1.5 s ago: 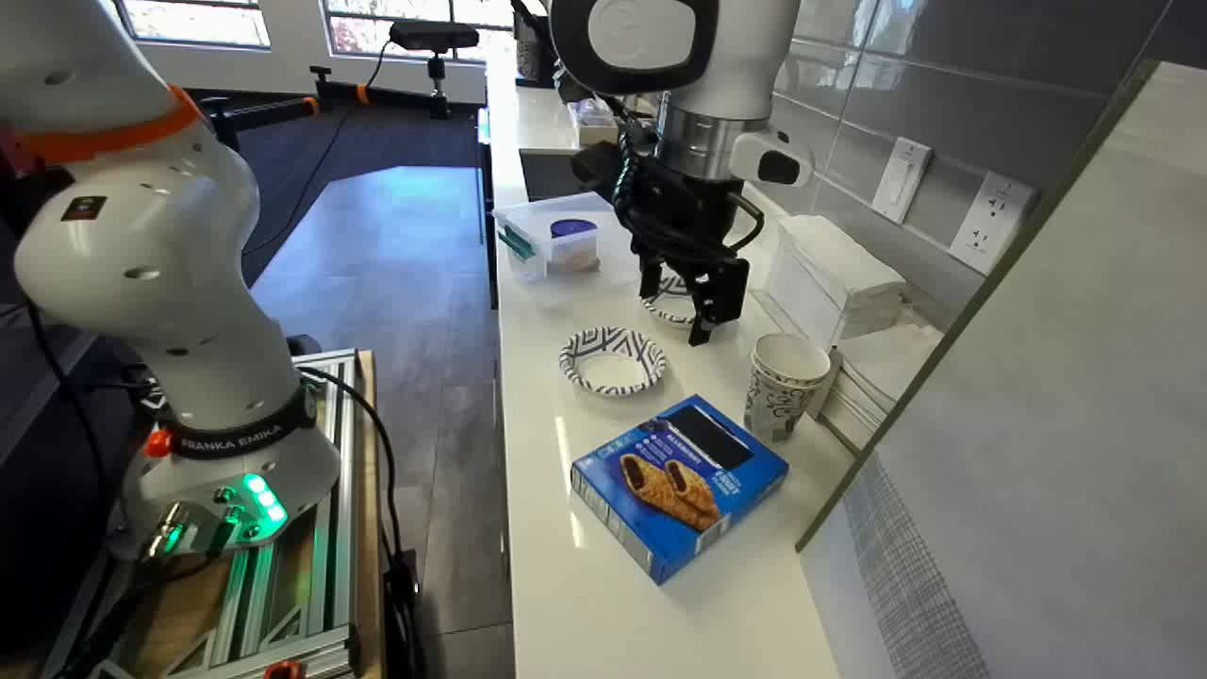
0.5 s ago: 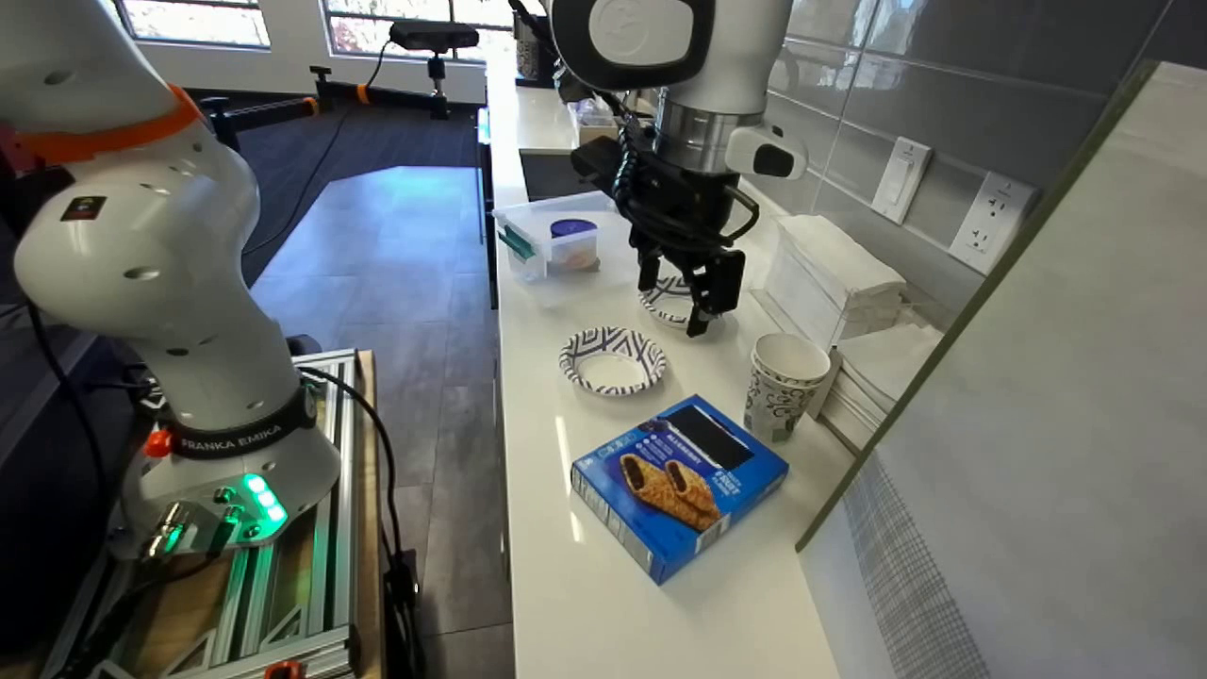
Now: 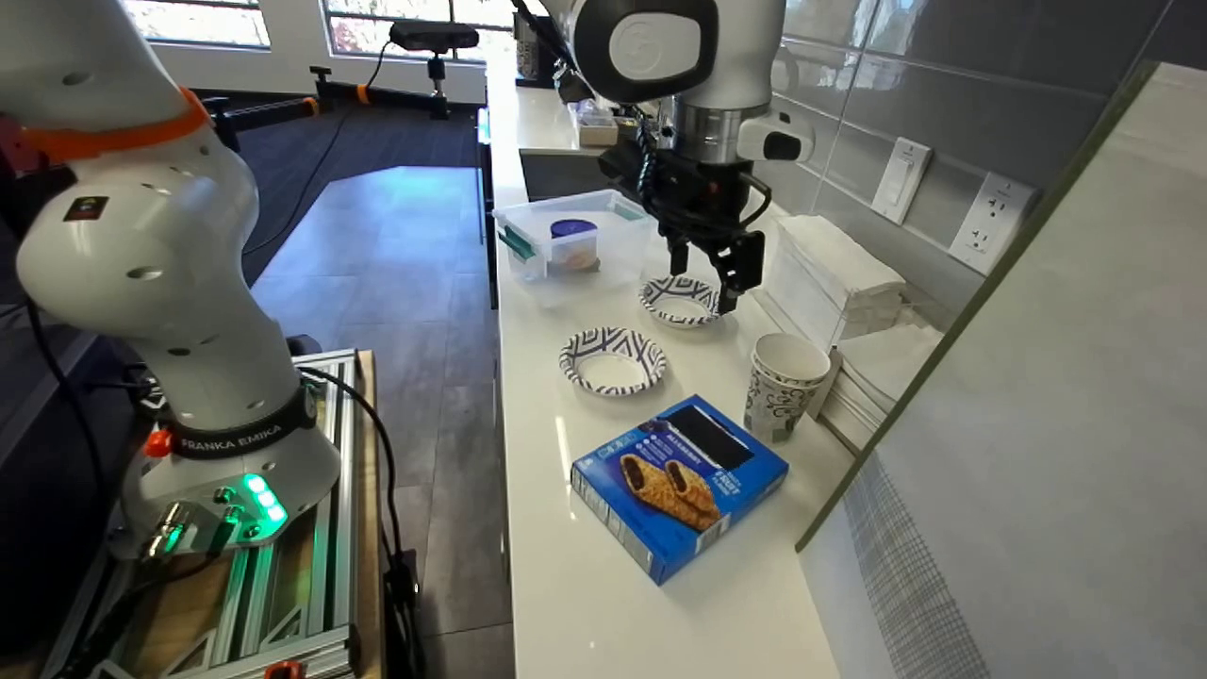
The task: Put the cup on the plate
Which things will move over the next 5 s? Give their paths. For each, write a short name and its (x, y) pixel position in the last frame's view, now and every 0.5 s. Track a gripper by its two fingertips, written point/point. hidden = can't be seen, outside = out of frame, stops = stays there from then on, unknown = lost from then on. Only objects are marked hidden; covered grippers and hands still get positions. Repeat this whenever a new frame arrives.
patterned paper cup: (783, 385) (783, 385) (783, 385) (783, 385) (783, 385) (784, 385) (787, 384) (797, 377) (813, 352) (818, 313) (803, 271)
gripper: (726, 311)/(680, 277) (758, 327)/(714, 294) (771, 335)/(741, 311) (784, 346)/(755, 322) (786, 350)/(764, 332) (786, 345)/(776, 337) (784, 344)/(781, 341) (794, 334)/(792, 333) (804, 314)/(803, 313) (825, 265)/(823, 264) (810, 227)/(808, 226)

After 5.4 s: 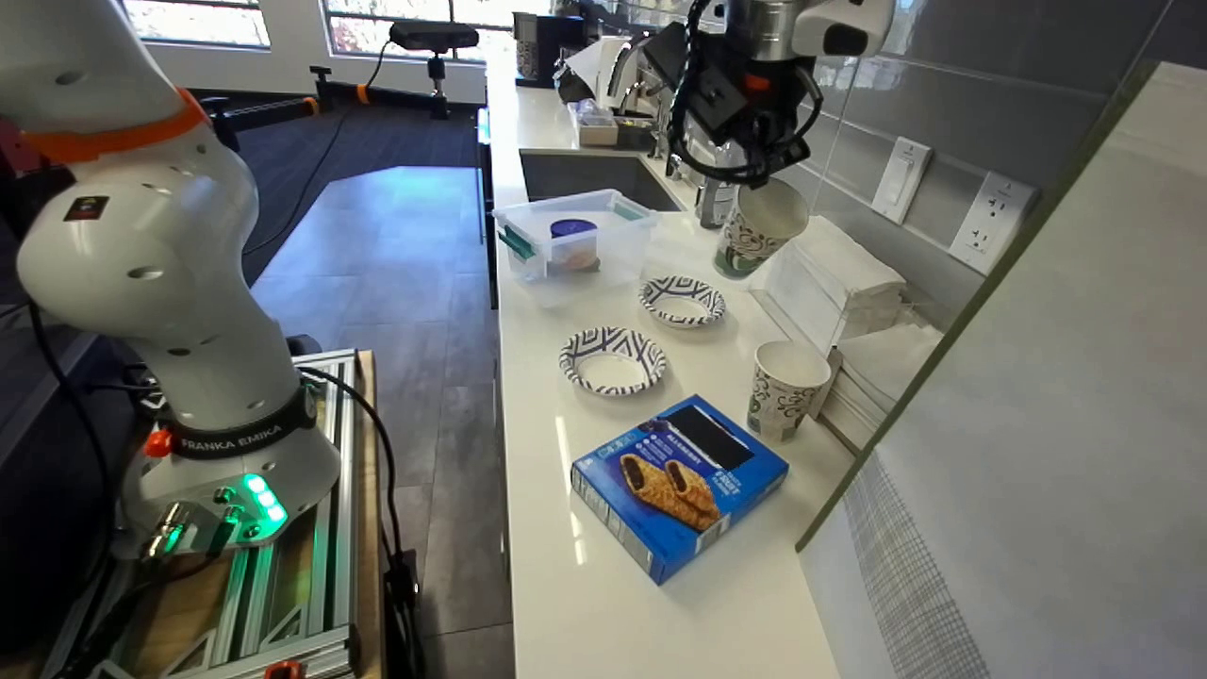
patterned paper cup: (758, 228) (679, 212) (630, 230) (640, 221) (649, 212) (659, 203) (666, 191) (670, 185) hidden hidden hidden
gripper: (757, 187)/(755, 186) (688, 180)/(687, 178) (650, 205)/(650, 203) (669, 213)/(670, 211) (686, 204)/(687, 202) (689, 203)/(690, 201) (699, 187)/(700, 185) (700, 183)/(701, 181) (712, 186)/(713, 185) (698, 211)/(699, 210) (698, 238)/(699, 236)

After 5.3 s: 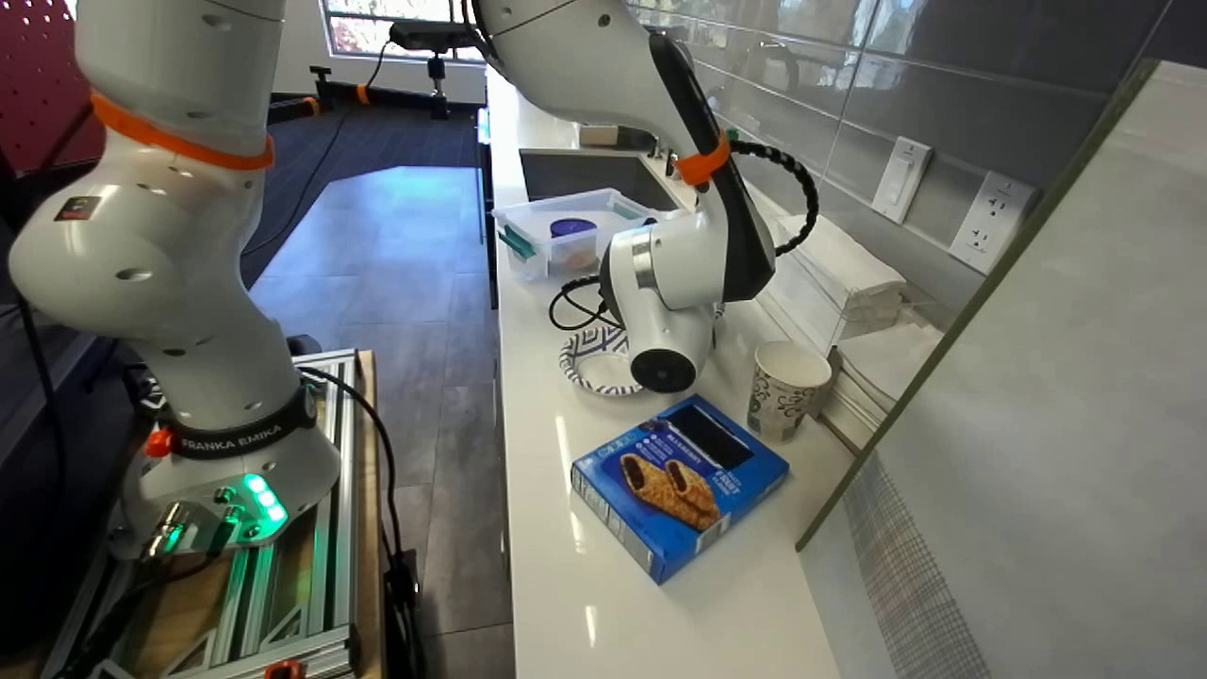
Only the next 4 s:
gripper: (695, 248)/(696, 246) (693, 256)/(697, 251) (690, 265)/(710, 236) (689, 261)/(715, 215) (675, 269)/(697, 220) (668, 282)/(683, 229) (672, 286)/(670, 230) (698, 290)/(676, 235) (709, 258)/(670, 219)

